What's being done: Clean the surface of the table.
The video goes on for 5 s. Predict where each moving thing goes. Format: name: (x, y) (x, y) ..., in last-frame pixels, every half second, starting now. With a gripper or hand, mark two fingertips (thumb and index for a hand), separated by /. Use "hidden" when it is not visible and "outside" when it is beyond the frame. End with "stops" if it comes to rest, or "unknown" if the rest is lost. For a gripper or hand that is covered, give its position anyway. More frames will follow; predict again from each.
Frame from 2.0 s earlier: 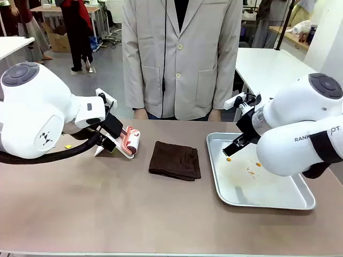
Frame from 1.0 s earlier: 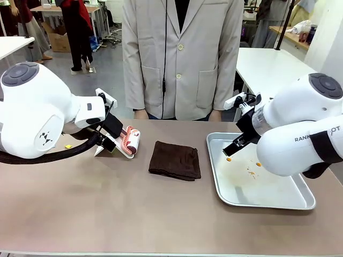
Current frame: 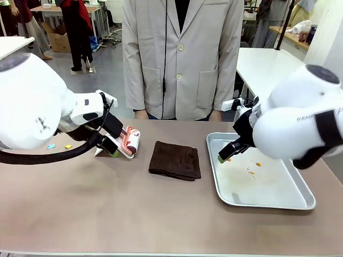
robot's left gripper: (115, 156)/(96, 146) (90, 127)/(75, 129) outside outside outside outside outside (32, 72)/(26, 89) (88, 94)/(72, 103) (102, 107)/(85, 114) (104, 109)/(87, 116)
robot's right gripper: (238, 152)/(219, 159) (244, 136)/(230, 130) (303, 119)/(302, 97) outside outside outside (331, 141)/(333, 119) (278, 122)/(269, 105) (218, 137)/(199, 129) (212, 147)/(191, 139) (208, 149)/(187, 141)

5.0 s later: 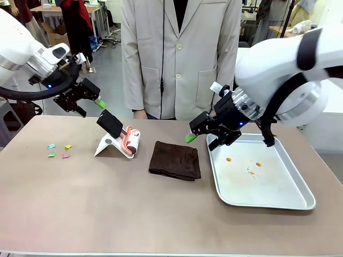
pink lint roller with black handle: (121, 133) (121, 133) (121, 133) (121, 133) (121, 133) (121, 133) (122, 133) (122, 132) (123, 125) (94, 119) (56, 114)
dark brown cloth: (175, 161) (175, 161) (175, 161) (175, 161) (175, 161) (175, 161) (175, 161) (175, 160) (176, 160) (199, 151) (228, 141)
robot's left gripper: (104, 109)/(87, 116) (115, 115)/(97, 123) (119, 117)/(102, 126) (117, 118)/(99, 127) (119, 117)/(101, 126) (118, 122)/(110, 126) (116, 123)/(114, 125) (118, 123)/(114, 125) (117, 116)/(113, 118) (109, 105)/(106, 108) (71, 99)/(70, 103)
robot's right gripper: (208, 149)/(187, 141) (196, 160)/(173, 155) (194, 155)/(171, 152) (199, 161)/(176, 159) (199, 162)/(176, 160) (186, 164)/(184, 163) (185, 162)/(181, 161) (184, 161)/(181, 161) (184, 161)/(181, 160) (189, 138)/(187, 136) (205, 107)/(205, 105)

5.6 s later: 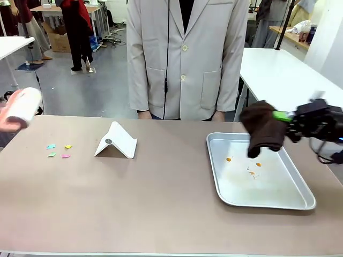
pink lint roller with black handle: (12, 109) (1, 130) (2, 129) (2, 129) (2, 129) (2, 129) (2, 129) (2, 133) (3, 141) (10, 142) (14, 143)
dark brown cloth: (263, 128) (305, 131) stops
hand on the left: (151, 123)/(146, 127) (151, 123)/(146, 127) (151, 123)/(146, 127) (151, 123)/(146, 127) (150, 101)/(149, 108) (133, 102)/(126, 109) (113, 109)/(96, 116) (100, 113)/(78, 120) stops
robot's right gripper: (273, 119)/(275, 116) (314, 123)/(317, 120) stops

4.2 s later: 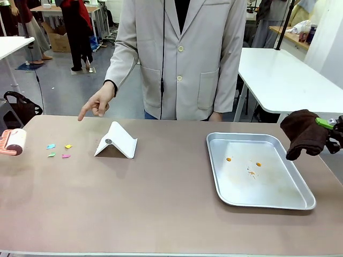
pink lint roller with black handle: (6, 142) (12, 141) (16, 143) (19, 146) (23, 146) (29, 145) (43, 143) (53, 141) (48, 136) (23, 129) (2, 146)
blue paper scrap: (51, 146) (51, 146) (51, 146) (51, 146) (51, 146) hidden hidden (72, 134) (72, 128) (47, 118) (2, 137)
green paper scrap: (51, 155) (51, 155) (51, 155) (51, 155) (51, 155) (53, 155) (61, 148) (71, 143) (69, 138) (38, 130) hidden
yellow paper scrap: (68, 146) (68, 146) (68, 146) (68, 146) (68, 146) (69, 146) hidden hidden hidden (54, 119) (9, 137)
hand on the left: (100, 114)/(79, 120) (100, 114)/(78, 121) (99, 115)/(77, 122) (98, 115)/(77, 122) (96, 115)/(75, 123) (100, 115)/(80, 122) (121, 120)/(111, 126) (134, 123)/(129, 128) outside (141, 124)/(136, 129) (152, 121)/(147, 126)
hand on the right: (210, 124)/(214, 129) (210, 124)/(214, 129) (208, 124)/(213, 129) (207, 124)/(212, 128) (206, 123)/(210, 128) (202, 123)/(206, 127) (203, 122)/(208, 126) (206, 122)/(210, 127) (208, 123)/(212, 128) (207, 122)/(211, 126) (211, 123)/(215, 127)
robot's left gripper: outside outside outside (1, 138)/outside (5, 139)/(3, 144) (15, 139)/(13, 144) (32, 138)/(29, 142) (46, 136)/(43, 140) (45, 133)/(43, 137) outside outside

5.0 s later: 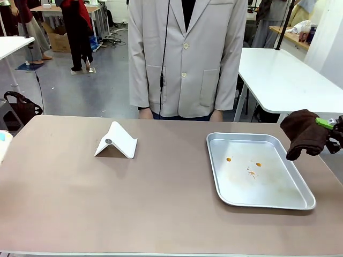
dark brown cloth: (304, 133) (304, 133) (304, 133) (304, 133) (295, 144) (286, 154) (276, 160) (265, 162) (250, 163) (234, 165) (235, 165)
robot's right gripper: (313, 125)/(315, 122) (313, 125)/(315, 122) (313, 125)/(315, 122) (313, 125)/(315, 122) (298, 141)/(299, 139) (287, 149)/(285, 148) (273, 159)/(271, 158) (256, 162)/(254, 160) (240, 162)/(239, 160) (224, 165)/(222, 163) (225, 165)/(223, 164)

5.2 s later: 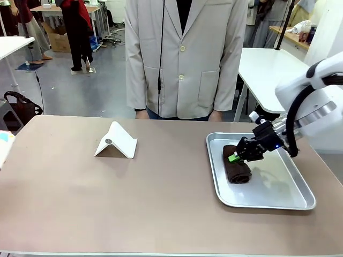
pink lint roller with black handle: (3, 147) (3, 147) (3, 147) (3, 147) (3, 147) (3, 147) (3, 147) (4, 145) (6, 140) (57, 109) (105, 115)
dark brown cloth: (236, 164) (251, 158) (271, 144) (294, 151) (312, 157) (313, 157) (313, 157) (309, 154) (297, 146) (229, 122) (188, 137)
blue paper scrap: (3, 138) (3, 138) (3, 138) (3, 138) (3, 138) (3, 138) (3, 138) (7, 135) (16, 127) (91, 104) (128, 114)
green paper scrap: hidden hidden hidden hidden hidden hidden hidden hidden (3, 142) (81, 116) (124, 123)
yellow paper scrap: (12, 137) (12, 137) (12, 137) (12, 137) (12, 137) (12, 137) (12, 137) (16, 134) (25, 128) (96, 107) hidden
robot's left gripper: outside outside outside outside outside outside outside outside outside (43, 98)/(42, 104) (98, 105)/(95, 109)
robot's right gripper: (231, 162)/(229, 161) (251, 151)/(250, 150) (274, 136)/(274, 134) (307, 132)/(309, 129) (320, 145)/(322, 142) (319, 146)/(322, 143) (319, 146)/(322, 143) (319, 146)/(322, 143) (305, 134)/(307, 131) (233, 110)/(233, 107) (186, 127)/(186, 125)

